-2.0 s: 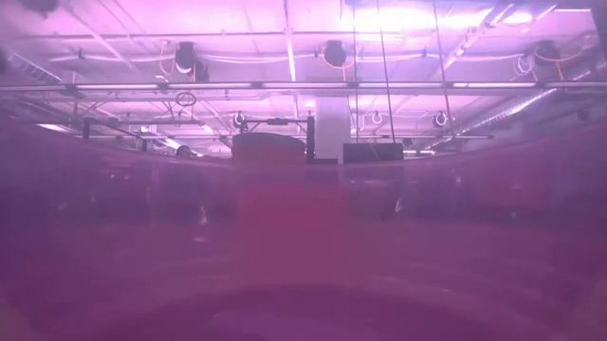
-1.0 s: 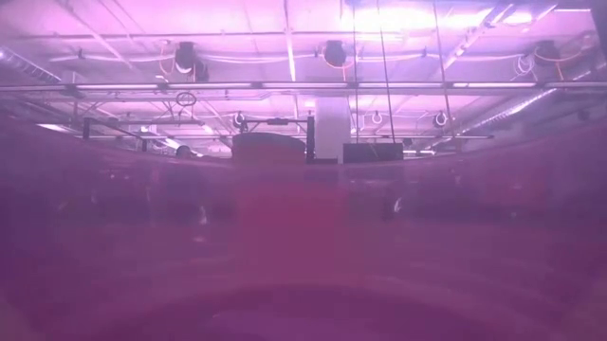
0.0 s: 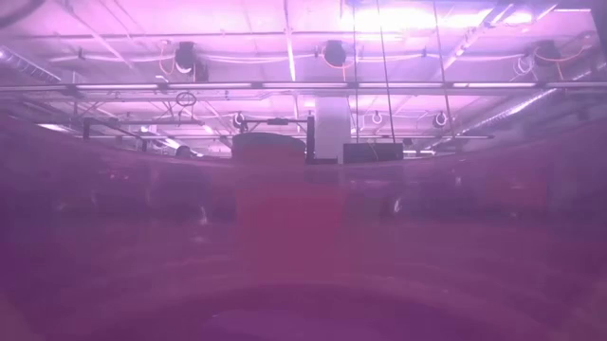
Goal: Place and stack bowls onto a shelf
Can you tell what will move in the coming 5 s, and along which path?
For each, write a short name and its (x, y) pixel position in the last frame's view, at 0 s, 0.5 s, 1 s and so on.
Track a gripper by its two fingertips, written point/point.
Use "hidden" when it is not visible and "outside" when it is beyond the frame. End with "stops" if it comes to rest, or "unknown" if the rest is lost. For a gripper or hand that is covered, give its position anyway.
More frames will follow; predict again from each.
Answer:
dark grey bowl: hidden hidden (64, 72) (176, 53) (245, 69) (253, 110) (257, 128) (258, 130) stops
robot's left gripper: outside outside (54, 74)/(54, 73) (179, 59)/(179, 59) (235, 70)/(235, 70) (242, 102)/(242, 102) (248, 120)/(248, 120) (247, 121)/(249, 120) (248, 119)/(250, 118) (250, 114)/(252, 113) (250, 112)/(252, 112)

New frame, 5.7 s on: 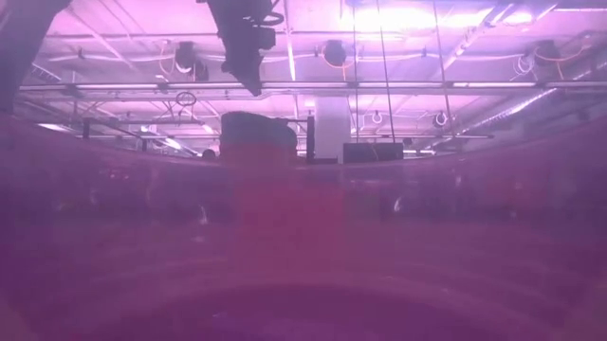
robot's left gripper: (258, 93)/(260, 93) (250, 117)/(251, 116) (252, 126)/(254, 126) (255, 106)/(257, 105) (248, 112)/(249, 112) (252, 111)/(252, 111) (255, 119)/(255, 119) (258, 124)/(258, 124) (258, 121)/(258, 121) (228, 58)/(228, 58) (195, 26)/(195, 26)
robot's right gripper: outside outside outside outside outside outside outside outside outside outside (372, 49)/(370, 53)

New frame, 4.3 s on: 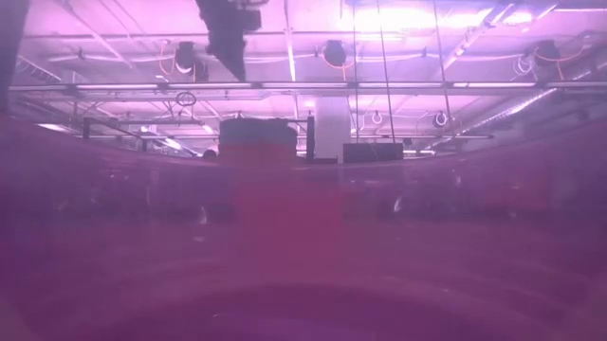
translucent red bowl: (293, 227) (293, 227) (293, 227) (293, 227) (294, 227) (295, 226) (302, 221) (304, 197) (300, 149) (295, 91) (294, 85)
robot's left gripper: (243, 78)/(243, 78) (206, 35)/(206, 35) (186, 20)/(186, 20) (176, 26)/(176, 26) (176, 26)/(176, 26) (176, 26)/(176, 26) (176, 26)/(176, 26) (176, 26)/(176, 26) (176, 26)/(176, 26) (179, 19)/(179, 18) (180, 15)/(180, 13)
robot's right gripper: outside (370, 22)/(370, 26) (372, 84)/(363, 87) (354, 66)/(339, 78) (349, 143)/(336, 149) (359, 196)/(342, 196) (327, 184)/(326, 184) (320, 173)/(320, 173) (317, 95)/(317, 95) (303, 57)/(303, 57) (302, 57)/(302, 57)

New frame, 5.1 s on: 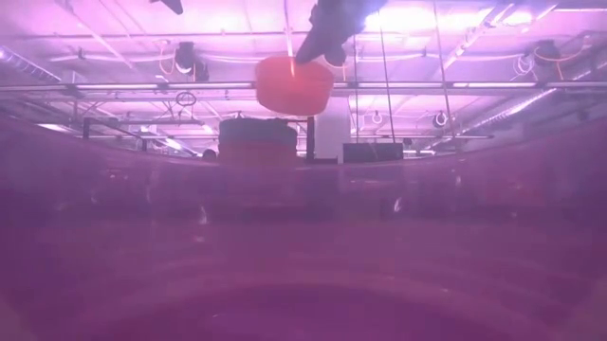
translucent red bowl: (294, 85) (295, 80) (295, 80) (300, 74) (309, 61) (308, 46) (312, 28) (309, 62) (306, 58) (308, 51) (308, 60)
robot's left gripper: (180, 15)/(180, 13) (172, 21)/(169, 17) (187, 18)/(184, 14) (225, 24)/(218, 20) (256, 54)/(247, 52) (258, 37)/(245, 36) (247, 16)/(233, 14) (211, 38)/(198, 31) (238, 39)/(225, 36) (248, 10)/(233, 7) (250, 18)/(234, 14)
robot's right gripper: (302, 58)/(302, 58) (304, 52)/(304, 52) (304, 52)/(304, 52) (324, 58)/(324, 58) (347, 26)/(347, 26) (353, 3)/(353, 3) outside (346, 22)/(346, 22) (344, 22)/(344, 22) outside outside

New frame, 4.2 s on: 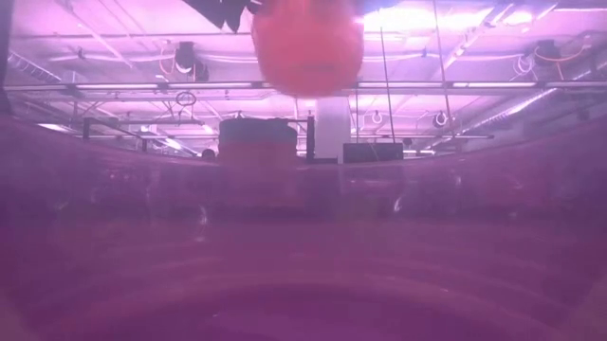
translucent red bowl: (307, 46) (308, 56) (309, 65) (309, 74) (305, 74) (298, 60) (295, 59) (287, 82) (263, 90) (208, 79) (178, 109)
robot's left gripper: (235, 29)/(221, 26) (248, 20)/(233, 15) (245, 1)/outside (254, 45)/(244, 35) (259, 69)/(248, 66) (258, 69)/(245, 66) (251, 72)/(249, 72) (253, 77)/(253, 77) (234, 84)/(234, 84) (204, 68)/(204, 68) (177, 99)/(177, 99)
robot's right gripper: outside outside outside (342, 32)/(342, 32) (337, 32)/(337, 32) (329, 10)/(329, 10) (331, 8)/(331, 8) outside/(311, 0) outside/(310, 2) (349, 9)/(346, 12) (360, 22)/(358, 22)

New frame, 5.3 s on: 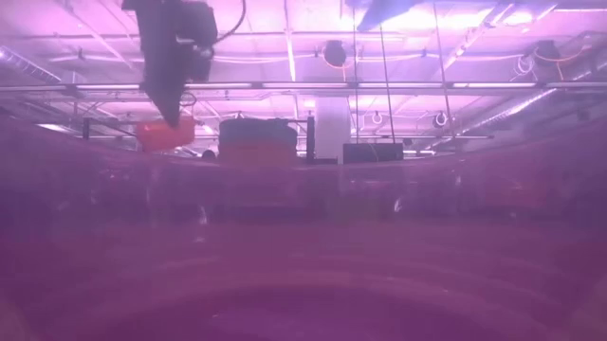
translucent red bowl: (165, 134) (168, 156) (172, 178) (174, 188) stops
yellow bowl: (365, 201) (365, 201) (365, 201) (365, 201) (365, 201) (365, 201) (365, 201) (365, 201) (365, 201) (365, 198) (368, 163)
robot's left gripper: (175, 128)/(175, 128) (169, 163)/(169, 163) (183, 165)/(185, 164) (196, 124)/(198, 121) (169, 83)/(168, 76) (159, 76)/(157, 68) (157, 75)/(157, 67) (157, 75)/(157, 67) (157, 75)/(157, 66) (157, 75)/(157, 66) (160, 79)/(160, 71)
robot's right gripper: (361, 29)/(360, 29) (362, 33)/(361, 32) (362, 33)/(361, 32) (362, 33)/(361, 33) (381, 74)/(379, 76) (375, 146)/(371, 145) (378, 192)/(374, 191) (367, 184)/(363, 182) (365, 190)/(362, 188) (362, 211)/(361, 210) (372, 163)/(372, 163)

